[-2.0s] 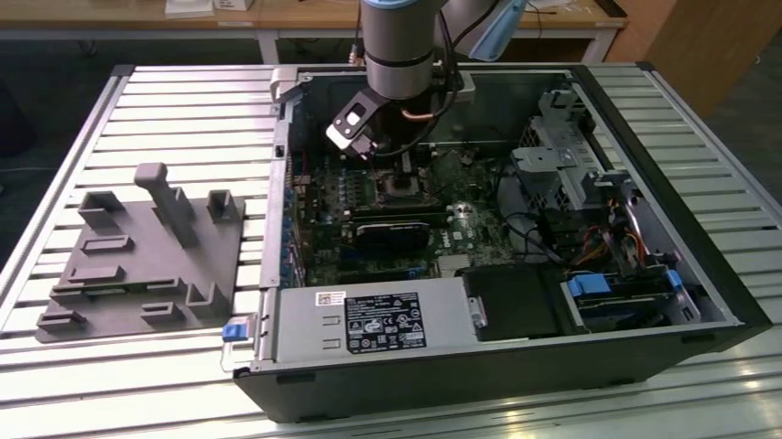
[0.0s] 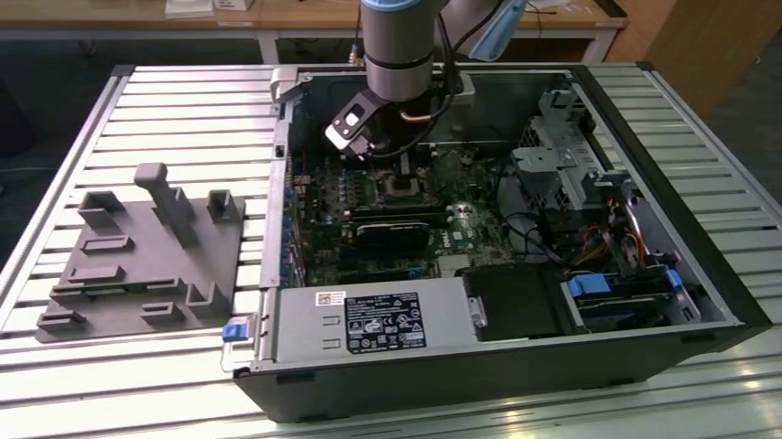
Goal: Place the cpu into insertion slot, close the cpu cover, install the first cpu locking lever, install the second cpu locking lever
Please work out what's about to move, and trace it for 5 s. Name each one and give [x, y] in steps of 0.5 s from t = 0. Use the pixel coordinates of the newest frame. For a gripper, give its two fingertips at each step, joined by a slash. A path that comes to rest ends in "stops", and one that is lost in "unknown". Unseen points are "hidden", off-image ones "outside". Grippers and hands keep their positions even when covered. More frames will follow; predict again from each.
gripper: [403, 192]/[403, 191] [403, 191]/[403, 191] [403, 191]/[403, 191] [404, 188]/[404, 188] [405, 183]/[405, 183] [406, 178]/[406, 178] [407, 173]/[407, 173] [408, 168]/[408, 168] stops

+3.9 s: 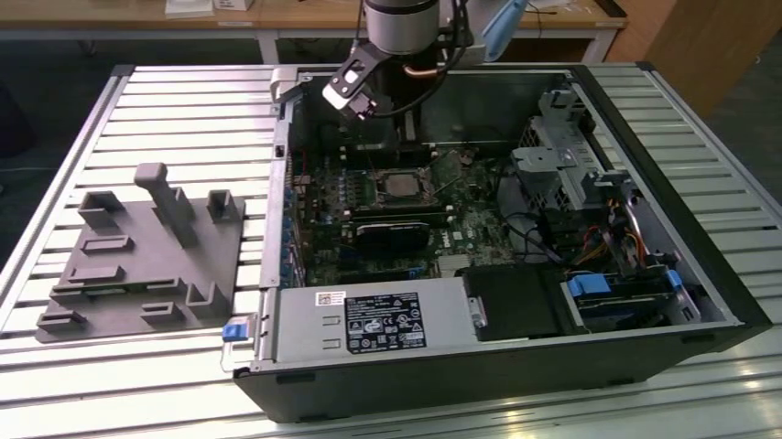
gripper: [408, 166]/[408, 166] [409, 166]/[408, 165] [409, 166]/[409, 165] [409, 165]/[409, 165] [409, 163]/[409, 162] [410, 163]/[410, 162] [417, 162]/[417, 162] [428, 162]/[428, 161] [439, 161]/[439, 161] [449, 161]/[449, 160] [457, 160]/[456, 160]

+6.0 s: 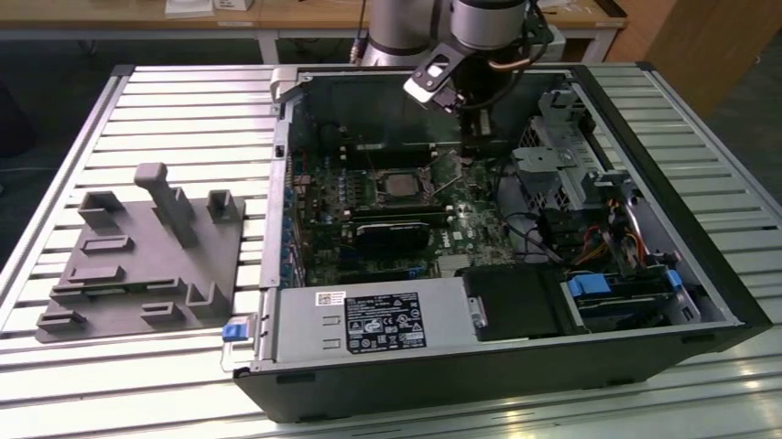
gripper: [467, 163]/[467, 162] [470, 165]/[469, 164] [472, 166]/[472, 166] [472, 169]/[472, 168] [471, 170]/[471, 170] [468, 169]/[468, 169] [466, 170]/[466, 170] [457, 171]/[457, 171] [451, 171]/[451, 171] [451, 171]/[451, 171] [445, 172]/[445, 171]

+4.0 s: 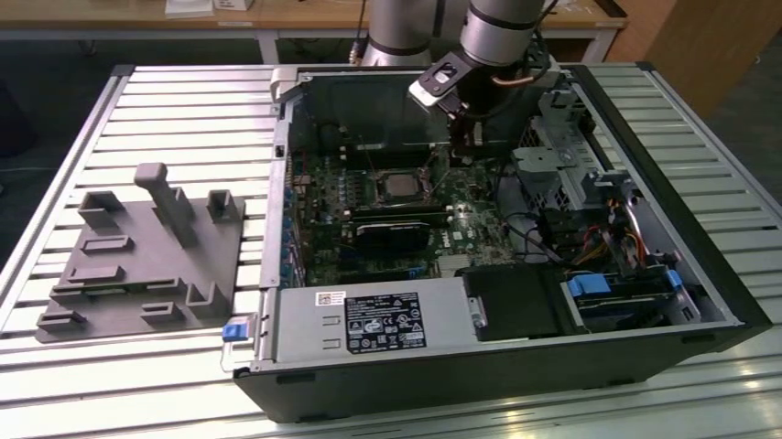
metal CPU socket cover: [439, 167] [436, 166] [431, 168] [422, 173] [413, 178] [404, 183] stops
gripper: [451, 171]/[451, 171] [451, 171]/[451, 171] [445, 172]/[445, 171] [435, 172]/[435, 172] [425, 173]/[425, 172] [421, 173]/[421, 173] [420, 174]/[420, 174] [417, 175]/[417, 175] [412, 177]/[412, 177] [405, 180]/[405, 180] [401, 182]/[401, 182]

